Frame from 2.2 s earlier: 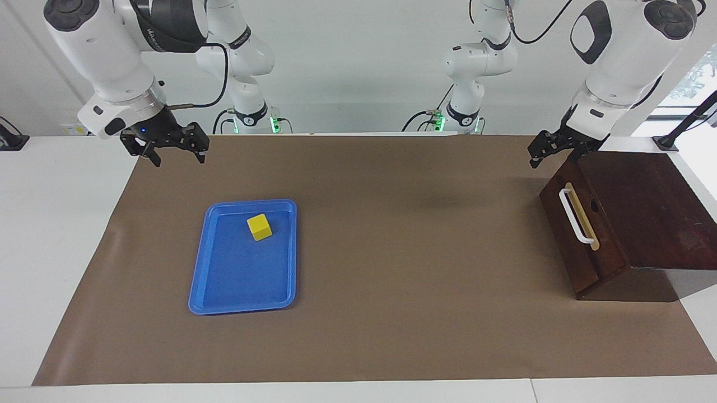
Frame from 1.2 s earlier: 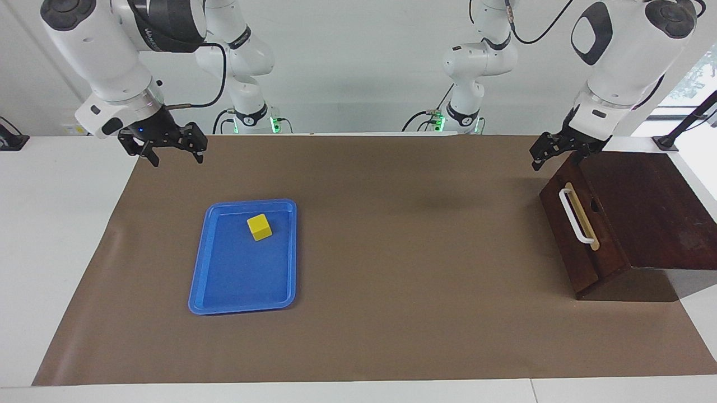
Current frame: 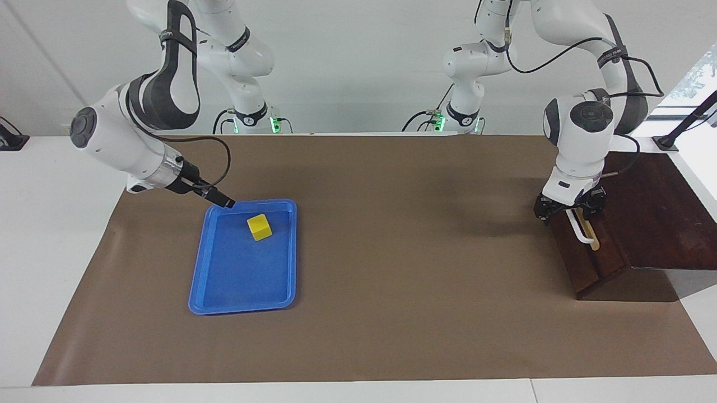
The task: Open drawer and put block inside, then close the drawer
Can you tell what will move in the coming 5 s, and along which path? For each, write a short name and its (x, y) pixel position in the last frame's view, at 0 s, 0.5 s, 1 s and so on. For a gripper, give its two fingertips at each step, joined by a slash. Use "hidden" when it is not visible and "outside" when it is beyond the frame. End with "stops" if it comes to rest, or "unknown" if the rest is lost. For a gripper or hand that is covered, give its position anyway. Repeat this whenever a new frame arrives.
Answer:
yellow block: (260, 227) (260, 227) (260, 227) (261, 226) (262, 224) (262, 224) (263, 225) (263, 227) (275, 226) (308, 224) (377, 219)
wooden drawer with white handle: (620, 222) (617, 222) (590, 221) (565, 221) stops
robot's left gripper: (548, 222)/(584, 217) (540, 231)/(575, 227) (507, 240)/(541, 233) (478, 236)/(511, 229) (489, 224)/(522, 213) (483, 216)/(511, 198) (471, 216)/(483, 190) (476, 224)/(478, 196) (479, 225)/(478, 197) (479, 230)/(476, 202) (466, 227)/(459, 199)
robot's right gripper: (211, 190)/(232, 204) (233, 202)/(243, 221) (235, 212)/(245, 233) (244, 212)/(255, 234) (246, 217)/(253, 241) (253, 215)/(262, 239) (255, 215)/(265, 238) (260, 220)/(266, 233) (257, 221)/(262, 235) (308, 216)/(311, 234) (377, 210)/(381, 228)

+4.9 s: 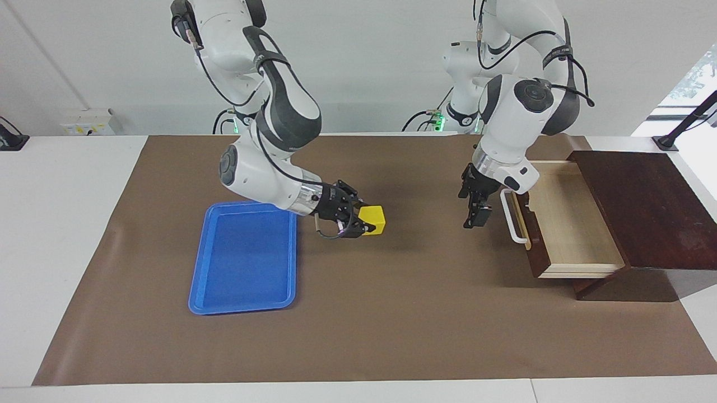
yellow block: (372, 219) (395, 217) (397, 217) (396, 217) (395, 216) (397, 216) (419, 216) (537, 206) (559, 206) (549, 209) (548, 210)
robot's left gripper: (469, 227)/(463, 199) (444, 227)/(436, 199) (416, 231)/(407, 205) (408, 232)/(396, 207) (402, 230)/(395, 214) (402, 230)/(396, 214) (427, 229)/(421, 213) (549, 218)/(537, 201) (574, 217)/(564, 201) (554, 217)/(546, 200) (554, 219)/(541, 192)
robot's right gripper: (367, 211)/(371, 229) (394, 207)/(398, 225) (395, 207)/(398, 224) (395, 207)/(398, 224) (395, 206)/(399, 223) (394, 205)/(398, 225) (383, 202)/(387, 233) (361, 204)/(362, 237) (310, 195)/(311, 228) (267, 182)/(279, 209) (214, 173)/(243, 184)

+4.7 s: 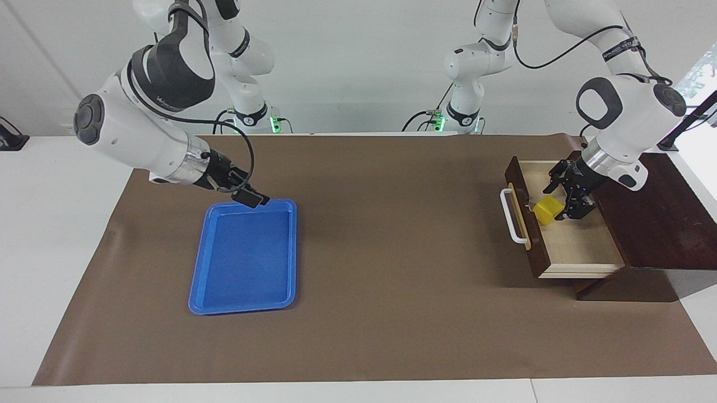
yellow block: (548, 210) (548, 210) (564, 210) (580, 209) hidden hidden hidden hidden hidden hidden hidden
wooden drawer with white handle: (565, 221) (565, 221) (580, 221) (597, 221) (618, 222) stops
robot's left gripper: (560, 218)/(548, 194) (524, 222)/(515, 193) (528, 223)/(523, 194) (568, 223)/(559, 195) (588, 221)/(580, 193) (577, 222)/(573, 194) (559, 195)/(568, 170) (522, 175)/(550, 161) (523, 164)/(555, 156) (524, 158)/(558, 153) (526, 159)/(561, 154)
robot's right gripper: (246, 178)/(265, 200) (194, 170)/(230, 174) (173, 156)/(213, 154) (165, 161)/(204, 159) (167, 164)/(206, 162) (163, 165)/(203, 162) (158, 164)/(198, 163) stops

